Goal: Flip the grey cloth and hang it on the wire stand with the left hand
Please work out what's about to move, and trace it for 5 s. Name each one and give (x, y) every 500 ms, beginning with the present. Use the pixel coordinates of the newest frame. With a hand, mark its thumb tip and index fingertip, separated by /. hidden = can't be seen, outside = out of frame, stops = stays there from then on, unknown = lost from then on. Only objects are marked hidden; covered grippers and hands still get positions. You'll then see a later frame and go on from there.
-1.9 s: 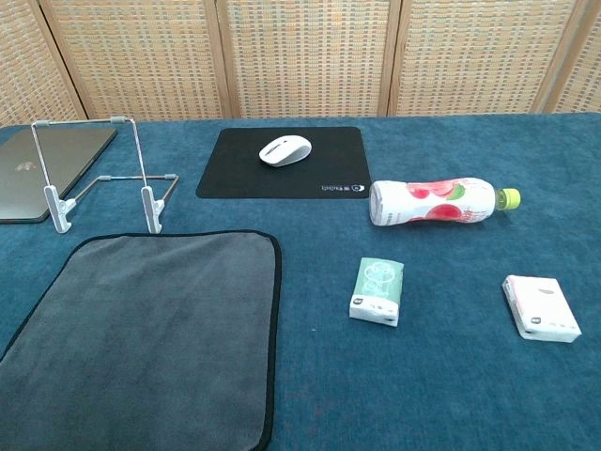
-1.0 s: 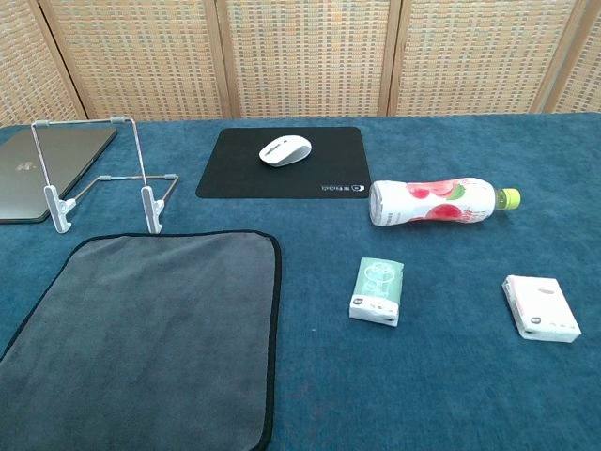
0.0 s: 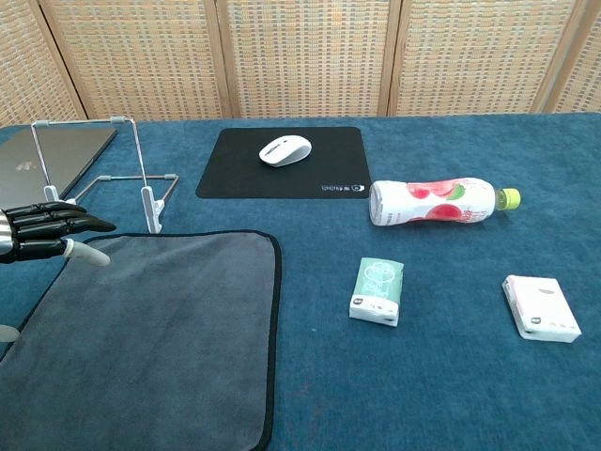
grey and blue cloth: (137, 342) (137, 342) (137, 342) (137, 342) (137, 342) (137, 342) (137, 342) (140, 342) (155, 344) (176, 346) (191, 345)
left robot hand: (19, 335)/(109, 262) (1, 330)/(91, 260) (4, 329)/(92, 265) (15, 329)/(102, 274) (23, 326)/(95, 286) (31, 321)/(79, 302) (35, 316)/(56, 315) (53, 304)/(66, 306) (105, 294)/(118, 295) (169, 293)/(182, 294) (214, 296)/(225, 299)

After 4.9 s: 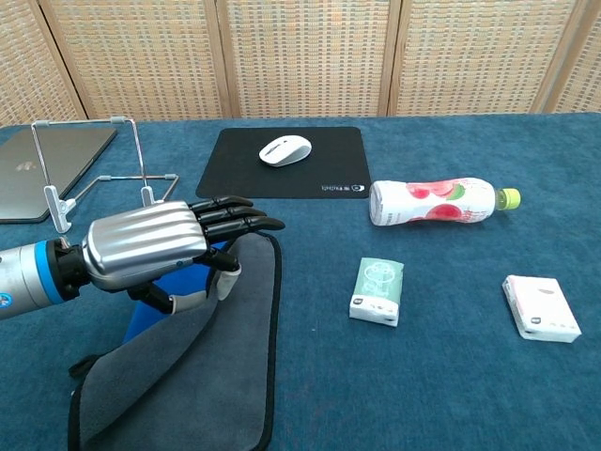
left robot hand: (209, 296)/(221, 299) (230, 297)/(240, 301) (212, 286)/(261, 246) (177, 287)/(254, 222) (91, 332)/(153, 306) (93, 375)/(151, 352) (116, 380)/(167, 360) (135, 374)/(165, 362) (159, 373)/(174, 367) (198, 399)/(217, 397) (215, 391)/(313, 376)

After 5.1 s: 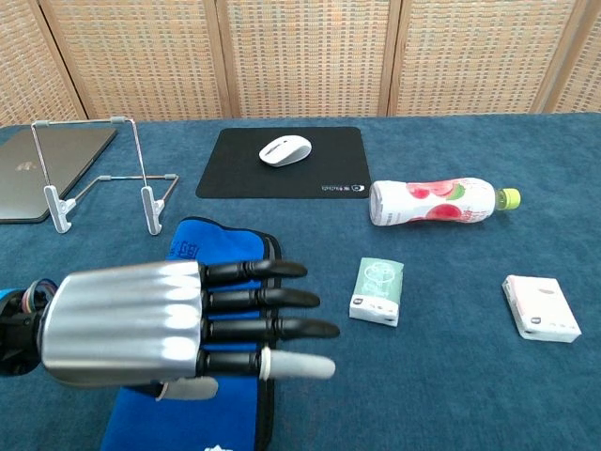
left robot hand: (217, 387)/(334, 368) (215, 260)/(287, 200) (217, 224)/(262, 173) (208, 220)/(239, 187) (199, 230)/(227, 202) (194, 239)/(218, 216) (191, 246)/(212, 226) (189, 247)/(203, 230) (189, 247)/(201, 232) (189, 248)/(194, 234) (190, 248)/(191, 236)

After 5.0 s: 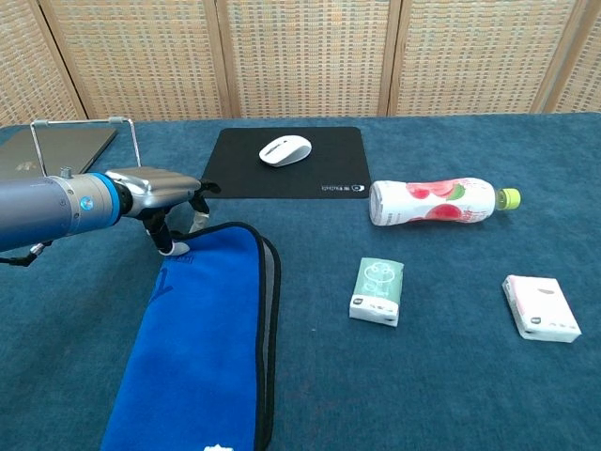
grey and blue cloth: (200, 346) (201, 340) (208, 282) (215, 186) (188, 118) (158, 71) (131, 83) (93, 92) (86, 110) (85, 127) (85, 130)
left robot hand: (190, 248)/(191, 236) (196, 228)/(198, 217) (199, 157)/(202, 147) (190, 75)/(192, 64) (150, 17)/(152, 4) outside outside outside outside outside outside

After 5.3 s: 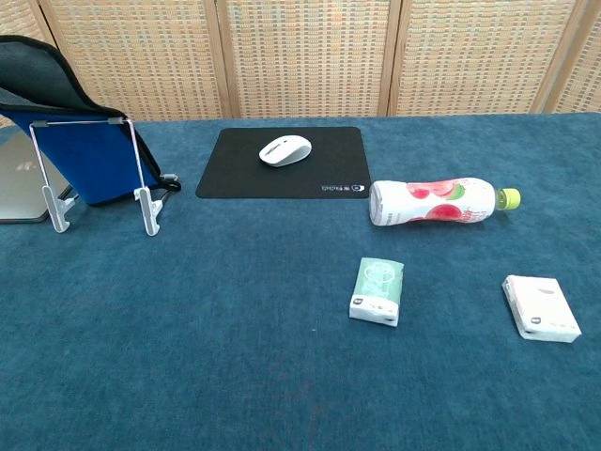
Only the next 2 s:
grey and blue cloth: (79, 120) (80, 133) (78, 166) (84, 166) (85, 164)

